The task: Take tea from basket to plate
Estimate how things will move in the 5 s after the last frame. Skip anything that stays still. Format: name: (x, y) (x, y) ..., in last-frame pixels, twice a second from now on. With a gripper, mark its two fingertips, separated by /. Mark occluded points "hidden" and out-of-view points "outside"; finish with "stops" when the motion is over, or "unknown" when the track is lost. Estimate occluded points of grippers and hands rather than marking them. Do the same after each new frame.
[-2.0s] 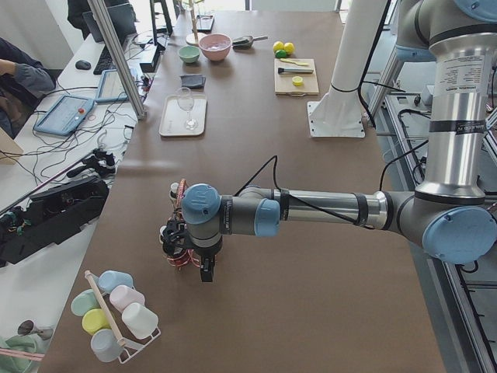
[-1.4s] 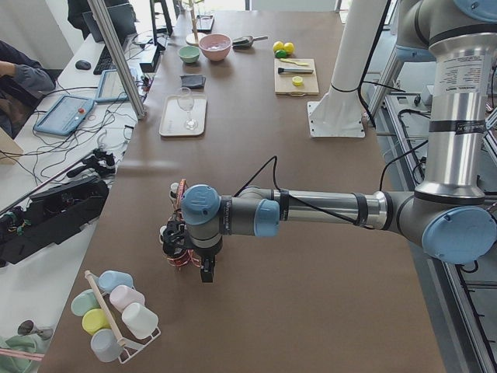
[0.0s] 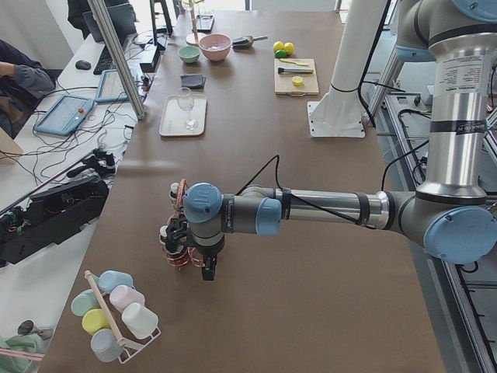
copper wire basket: (193, 230) (193, 230) (193, 230) (193, 230) (193, 230) (193, 230) (193, 230) (194, 229) (197, 226) (204, 213) (206, 190)
tea bottle with white cap: (181, 203) (181, 203) (181, 203) (181, 203) (181, 203) (181, 203) (181, 203) (181, 203) (182, 201) (192, 187) (196, 166)
tea bottle with white cap: (173, 245) (173, 245) (173, 245) (173, 245) (173, 245) (173, 245) (173, 245) (175, 244) (179, 242) (187, 229) (188, 202)
tea bottle with white cap: hidden hidden hidden hidden (202, 223) (202, 223) (202, 223) (203, 222) (206, 218) (214, 207) (216, 184)
robot's left gripper: (211, 274)/(215, 246) (209, 273)/(218, 245) (200, 270)/(220, 248) (176, 250)/(205, 237) (164, 218)/(194, 211) (166, 202)/(195, 198) (168, 200)/(195, 197) (178, 199)/(185, 198) (179, 195)/(186, 195) (184, 179)/(191, 179) (186, 153)/(193, 153)
robot's right gripper: outside outside (248, 2)/outside (248, 5)/outside (248, 6)/outside (248, 6)/(246, 0) (247, 6)/outside (244, 5)/outside (245, 6)/outside (246, 7)/(244, 2) (245, 9)/(243, 4)

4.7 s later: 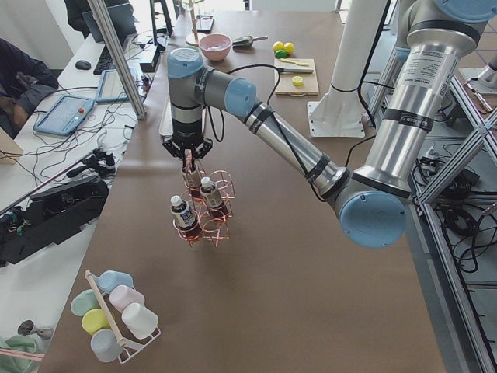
copper wire basket: (203, 204) (208, 178) (214, 152) (227, 133) (238, 118) (243, 114) (247, 112) (248, 114) stops
tea bottle with white cap: (193, 179) (199, 155) (205, 131) (217, 114) (227, 100) (232, 96) (237, 94) (238, 96) stops
tea bottle with white cap: (186, 218) (191, 190) (197, 163) (213, 143) (226, 127) (232, 123) (236, 120) (238, 122) (239, 123) stops
tea bottle with white cap: (214, 197) (218, 173) (223, 149) (236, 129) (246, 113) (251, 110) (255, 108) (255, 109) stops
robot's left gripper: (186, 166)/(192, 167) (189, 140)/(195, 141) (201, 112)/(207, 113) (219, 91)/(225, 92) (233, 78)/(238, 78) (241, 72)/(246, 72) (242, 74)/(246, 74) (245, 77)/(249, 77) (246, 79)/(250, 79) (248, 80)/(252, 80) (248, 82)/(253, 82)
robot's right gripper: (246, 8)/(244, 2) (244, 12)/(241, 7) (235, 22)/(232, 17) (232, 36)/(228, 33) (232, 46)/(225, 42) (238, 57)/(227, 54) (237, 59)/(224, 56) (230, 67)/(217, 61) (232, 68)/(218, 63) (240, 73)/(226, 68) (245, 78)/(231, 73)

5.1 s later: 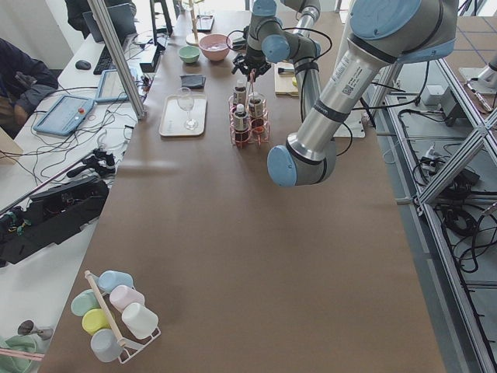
tea bottle with white cap: (241, 98) (241, 98) (241, 98) (241, 98) (241, 98) (239, 95) (236, 90) (234, 85) (233, 79) (226, 72) (210, 66)
robot's right gripper: (246, 80)/(232, 75) (248, 85)/(233, 78) (247, 88)/(233, 80) (242, 88)/(233, 83) (241, 89)/(232, 85) (239, 88)/(234, 85) (238, 82)/(233, 79) (230, 69)/(225, 66) (231, 61)/(225, 58) (224, 54)/(219, 51) (206, 45)/(202, 42)

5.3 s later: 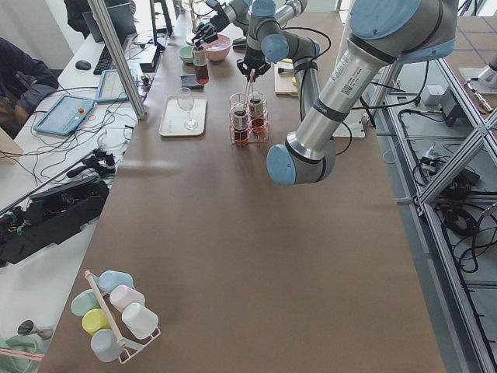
copper wire basket: (249, 117) (245, 116) (240, 115) (229, 136) (217, 161) (198, 191) (188, 208) (188, 215) (187, 222) (190, 222) (191, 222)
tea bottle with white cap: (200, 64) (191, 72) (182, 80) (182, 85) (182, 88) hidden hidden hidden (182, 89) stops
tea bottle with white cap: (240, 124) (235, 125) (231, 125) (217, 148) (202, 175) (181, 207) (170, 224) (168, 231) (166, 238) (169, 237) (171, 237)
tea bottle with white cap: (256, 112) (252, 112) (248, 112) (238, 133) (226, 157) (208, 187) (198, 204) (197, 210) (196, 217) (199, 216) (200, 217)
robot's left gripper: (248, 82)/(253, 83) (243, 81)/(248, 82) (236, 79)/(241, 80) (221, 94)/(226, 94) (205, 124)/(211, 125) (182, 157)/(189, 157) (173, 185)/(181, 185) (168, 197)/(175, 197) (167, 193)/(174, 194) (169, 191)/(176, 191) (170, 190)/(176, 191)
robot's right gripper: (194, 47)/(191, 44) (182, 56)/(178, 53) (174, 64)/(171, 61) (175, 73)/(172, 69) (176, 76)/(174, 72) (180, 77)/(174, 68) (184, 73)/(177, 63) (191, 61)/(186, 51) (199, 47)/(196, 37) (219, 27)/(217, 18) (235, 14)/(233, 6)

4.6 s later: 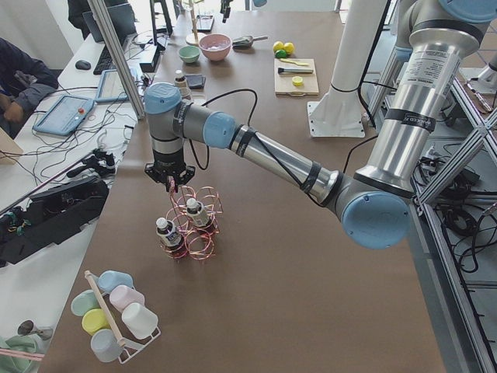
robot's left gripper: (170, 191)/(176, 191) (170, 190)/(177, 191) (171, 193)/(181, 194) (165, 195)/(194, 196) (174, 214)/(204, 212) (180, 229)/(208, 220) (191, 244)/(212, 224) (208, 252)/(217, 225) (215, 260)/(218, 232) (209, 262)/(213, 234) (200, 268)/(207, 240)
robot's right gripper: (223, 23)/(221, 15) (238, 14)/(236, 6) (243, 17)/(243, 10) (245, 11)/(246, 4) (247, 4)/outside (247, 6)/outside (247, 8)/(249, 1) (248, 8)/(249, 1) (246, 6)/outside stops

